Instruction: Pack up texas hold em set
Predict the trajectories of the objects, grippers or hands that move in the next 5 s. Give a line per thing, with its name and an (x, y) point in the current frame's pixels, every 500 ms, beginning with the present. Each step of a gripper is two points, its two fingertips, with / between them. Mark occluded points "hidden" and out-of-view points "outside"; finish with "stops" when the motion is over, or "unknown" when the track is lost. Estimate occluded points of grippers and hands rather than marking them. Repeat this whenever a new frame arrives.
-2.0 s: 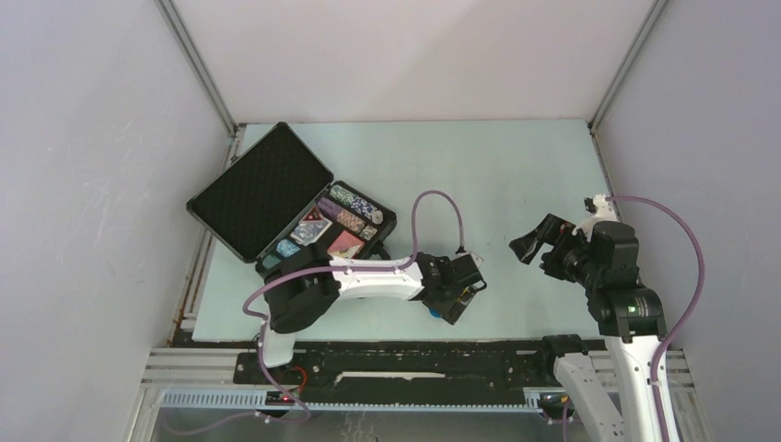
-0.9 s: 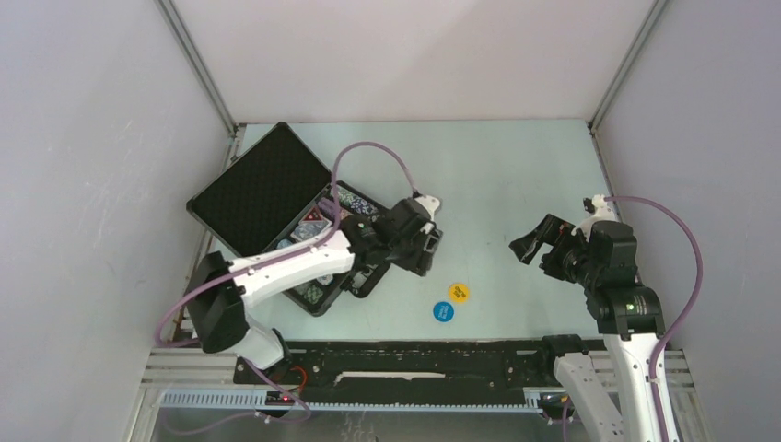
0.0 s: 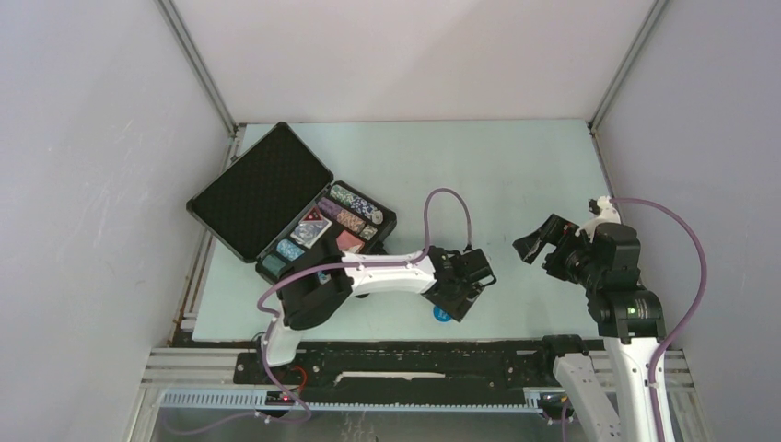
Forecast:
blue round blind button: (443, 311) (442, 311) (440, 309) (433, 300) (403, 274) (353, 236) (345, 231) (347, 235) stops
robot's left gripper: (437, 302)/(457, 316) (434, 305)/(451, 318) (436, 305)/(450, 316) (428, 298)/(443, 308) (403, 266)/(418, 274) (348, 231)/(365, 235) (337, 229)/(354, 232) (340, 233)/(356, 236) (333, 231)/(362, 239) (431, 261)/(457, 277) (454, 280)/(478, 297)
robot's right gripper: (517, 242)/(547, 255) (517, 242)/(546, 255) (517, 242)/(547, 255) (517, 242)/(547, 255) (517, 242)/(547, 255) (517, 242)/(546, 255) (516, 243)/(545, 256) (515, 243)/(545, 256) (515, 243)/(544, 256) (534, 229)/(566, 244) (538, 231)/(571, 246)

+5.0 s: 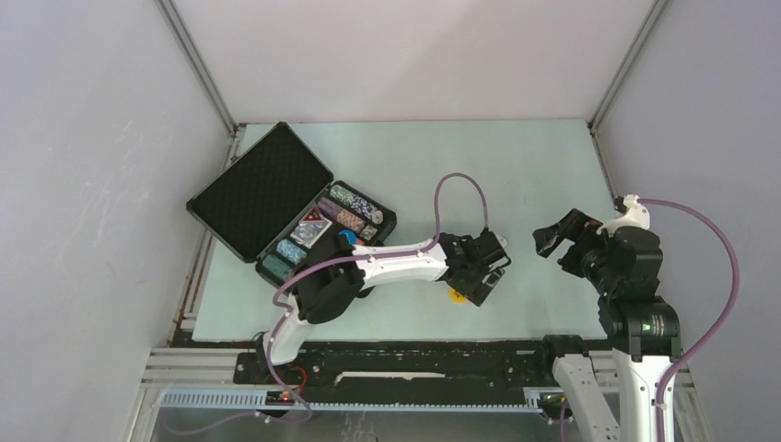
yellow round blind button: (459, 293) (459, 293) (459, 293) (462, 295) (463, 295) (458, 294) (421, 282) (407, 271) (385, 259) (350, 255) (331, 254)
robot's left gripper: (453, 281)/(477, 298) (452, 286)/(470, 300) (453, 286)/(467, 297) (428, 262)/(448, 274) (451, 285)/(471, 300) (453, 289)/(467, 300) (416, 280)/(431, 289) (402, 267)/(417, 275) (380, 251)/(396, 257) (326, 252)/(344, 255) (324, 252)/(341, 254)

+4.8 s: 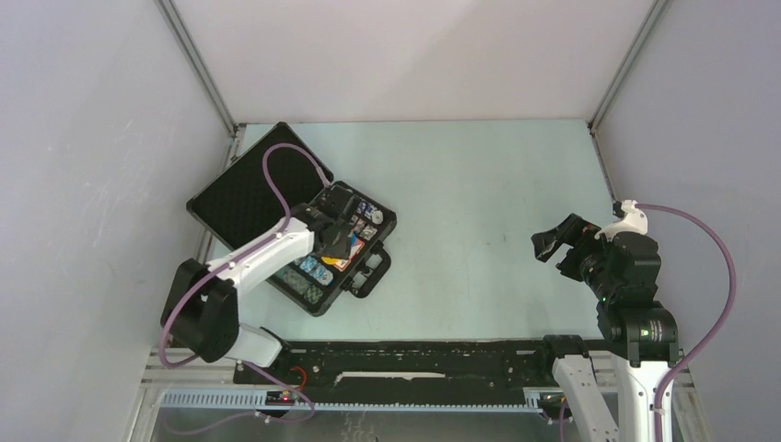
black poker case lid: (260, 192) (260, 192) (260, 192) (260, 192) (260, 192) (262, 191) (266, 189) (268, 189) (277, 192) (289, 203) (308, 222)
robot's left gripper: (322, 252)/(340, 254) (321, 251)/(343, 254) (299, 223)/(336, 226) (207, 166)/(241, 147) (214, 152)/(243, 134) (235, 157)/(261, 138) (246, 153)/(274, 136) (253, 154)/(281, 139) (272, 158)/(300, 146) (297, 173)/(322, 164) (298, 206)/(322, 196)
robot's right gripper: (536, 236)/(568, 250) (534, 236)/(567, 250) (526, 238)/(558, 249) (511, 243)/(543, 251) (504, 247)/(536, 252) (459, 260)/(487, 263) (413, 246)/(436, 257) (359, 224)/(372, 240) (336, 194)/(346, 211) (317, 167)/(322, 189) (338, 196)/(343, 216)

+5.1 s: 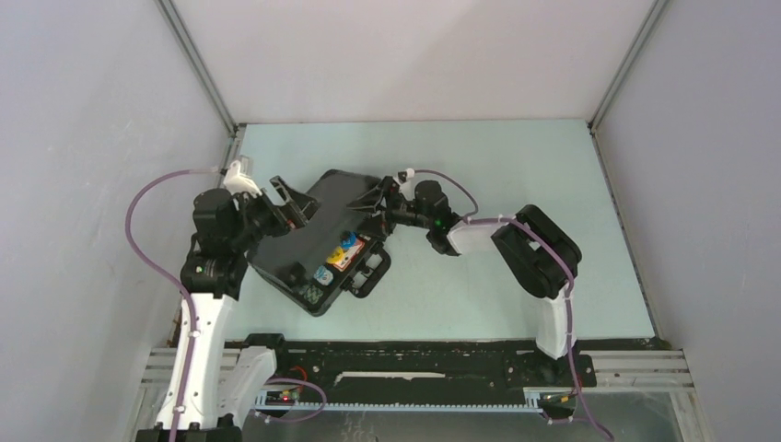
black poker case lid: (314, 228) (326, 243) stops
robot's left gripper: (297, 209)/(321, 200) (301, 217)/(326, 208) (327, 240)/(351, 231) (334, 235)/(354, 225) stops
robot's right gripper: (345, 206)/(351, 226) (363, 229)/(378, 244) (383, 259)/(401, 266) (372, 269)/(382, 278) (365, 267)/(372, 274) (365, 266)/(366, 267) (360, 262)/(361, 263) (359, 259)/(362, 263) stops

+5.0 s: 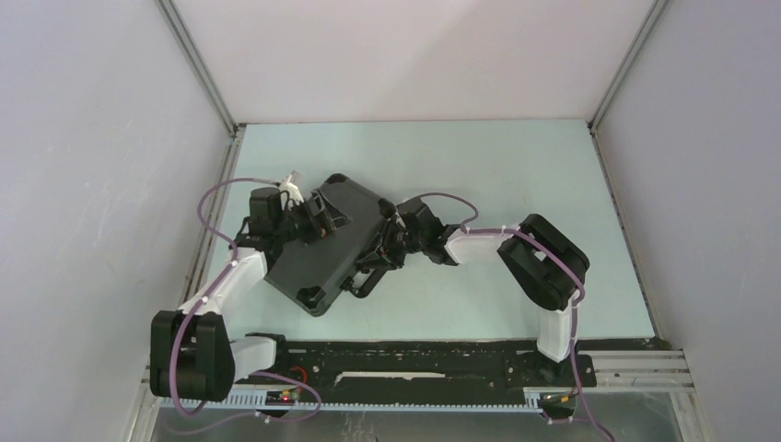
robot's left gripper: (333, 234)/(352, 223) (333, 234)/(350, 221) (330, 236)/(350, 226) (349, 240)/(367, 231) (346, 241)/(365, 232) stops
robot's right gripper: (357, 255)/(364, 262) (356, 256)/(371, 270) (364, 224)/(370, 228) (365, 258)/(367, 260) (361, 263)/(362, 263) (359, 260)/(360, 260) (369, 250)/(371, 251) (371, 268)/(371, 268) (369, 271)/(369, 271) (358, 280)/(358, 280) (374, 252)/(374, 252)

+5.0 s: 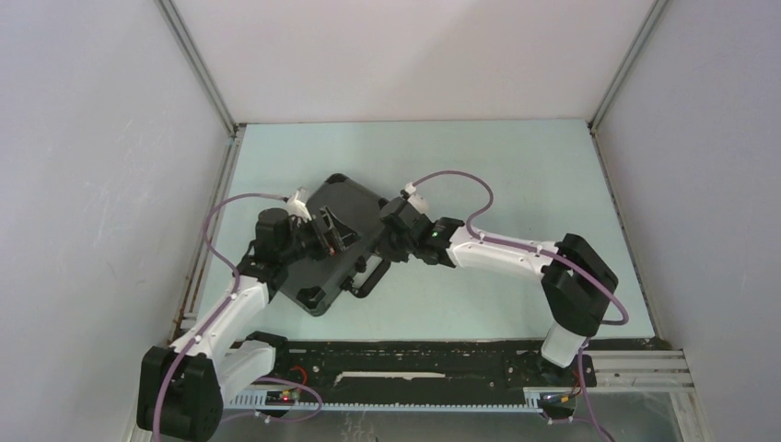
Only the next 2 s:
robot's left gripper: (342, 245)/(362, 236) (338, 249)/(360, 243) (307, 194)/(334, 201) (242, 182)/(277, 192) (226, 177)/(261, 188)
robot's right gripper: (374, 250)/(375, 251) (378, 259)/(383, 260) (460, 225)/(493, 224) (563, 224)/(596, 223) (575, 221)/(609, 218)

